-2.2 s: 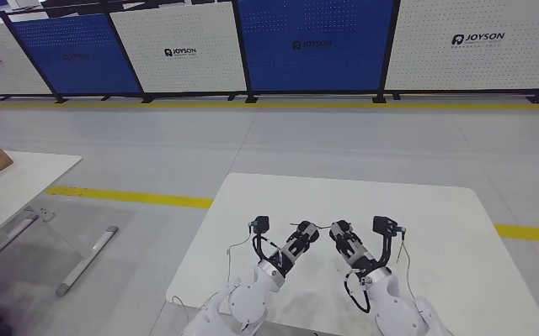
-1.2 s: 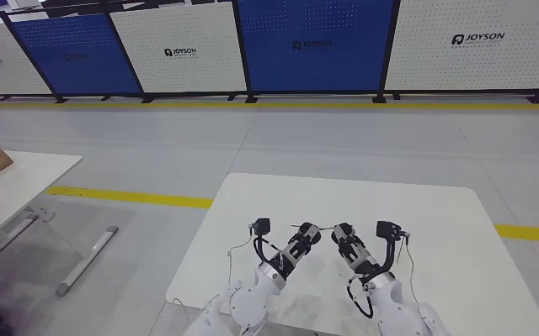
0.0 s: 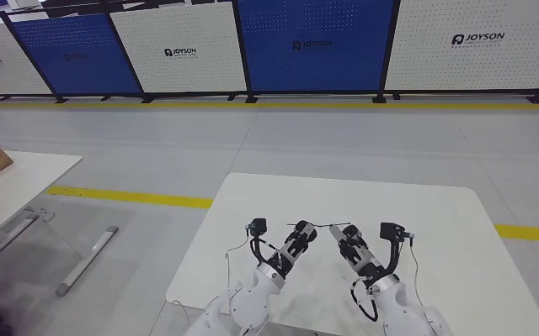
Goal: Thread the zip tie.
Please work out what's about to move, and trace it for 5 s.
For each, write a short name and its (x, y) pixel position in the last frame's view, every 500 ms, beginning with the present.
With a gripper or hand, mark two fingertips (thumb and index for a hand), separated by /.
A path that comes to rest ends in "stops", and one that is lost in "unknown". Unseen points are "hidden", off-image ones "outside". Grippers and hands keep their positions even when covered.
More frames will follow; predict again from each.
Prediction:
robot's left gripper: (313, 222)/(314, 222) (314, 223)/(314, 223) (312, 223)/(312, 223) (315, 224)/(315, 224) (317, 223)/(317, 223) (321, 226)/(322, 226) stops
robot's right gripper: (329, 226)/(342, 229) (337, 228)/(338, 228) (327, 224)/(338, 228) (329, 225)/(329, 225) stops

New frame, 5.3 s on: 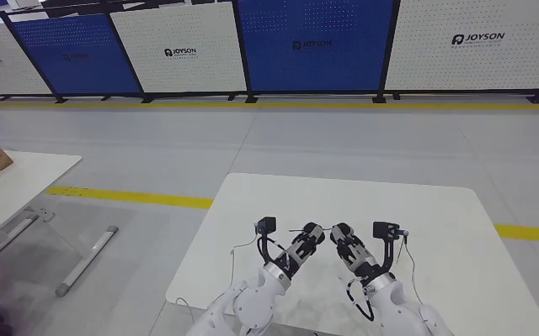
robot's left gripper: (323, 224)/(323, 224) (324, 226)/(324, 226) (326, 229)/(326, 229) (322, 228)/(328, 227) (317, 222)/(319, 221) (319, 223)/(320, 223) (313, 217)/(313, 217) stops
robot's right gripper: (331, 226)/(331, 226) (332, 225)/(332, 225) (331, 226)/(331, 227) (334, 226)/(334, 226) (336, 224)/(336, 224) (335, 225)/(336, 225) (338, 231)/(365, 239) (338, 231)/(368, 240) (338, 231)/(368, 240) (340, 234)/(374, 240) (336, 237)/(371, 241)

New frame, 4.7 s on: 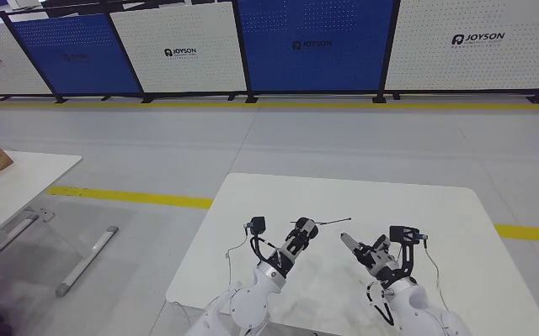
black zip tie: (307, 223) (307, 223) (312, 225) (307, 221) (311, 223) (316, 224) (321, 228) (322, 230) stops
black zip tie: (333, 222) (333, 222) (338, 223) (332, 218) (336, 220) (341, 222) (345, 226) (345, 229) (342, 230) (339, 231) (337, 232)
robot's left gripper: (314, 218)/(314, 218) (314, 218)/(314, 218) (318, 220)/(318, 220) (314, 216)/(314, 216) (317, 218)/(317, 218) (321, 219)/(322, 219) (327, 223)/(327, 223) (329, 227)/(329, 227) stops
robot's right gripper: (339, 236)/(374, 240) (331, 236)/(367, 236) (327, 235)/(365, 233) (324, 237)/(362, 234) (323, 236)/(361, 233) (325, 233)/(352, 230) (325, 231)/(346, 229) (327, 231)/(340, 229) (333, 230)/(333, 230) stops

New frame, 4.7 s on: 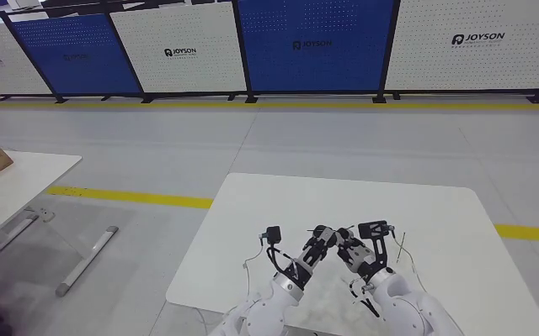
black zip tie: (324, 230) (324, 231) (324, 232) (324, 233) (323, 233) (325, 234) (325, 235) (324, 236) (324, 236) (324, 236) (303, 225)
black zip tie: (339, 231) (336, 232) (336, 233) (335, 234) (334, 234) (335, 235) (335, 236) (334, 236) (333, 236) (331, 236) (309, 226)
robot's left gripper: (332, 226)/(332, 226) (332, 226)/(332, 226) (334, 227)/(334, 227) (330, 226)/(330, 226) (334, 231)/(334, 231) (333, 228)/(333, 228) (331, 228)/(331, 228) (333, 232)/(333, 232) (333, 230)/(333, 230) (332, 230)/(332, 230) (309, 218)/(310, 218)
robot's right gripper: (332, 233)/(333, 233) (333, 234)/(333, 234) (333, 235)/(333, 235) (332, 234)/(336, 234) (327, 237)/(344, 233) (323, 241)/(340, 237) (320, 244)/(337, 238) (326, 239)/(331, 237) (328, 239)/(328, 239) (328, 238)/(329, 238) (356, 234)/(380, 231)

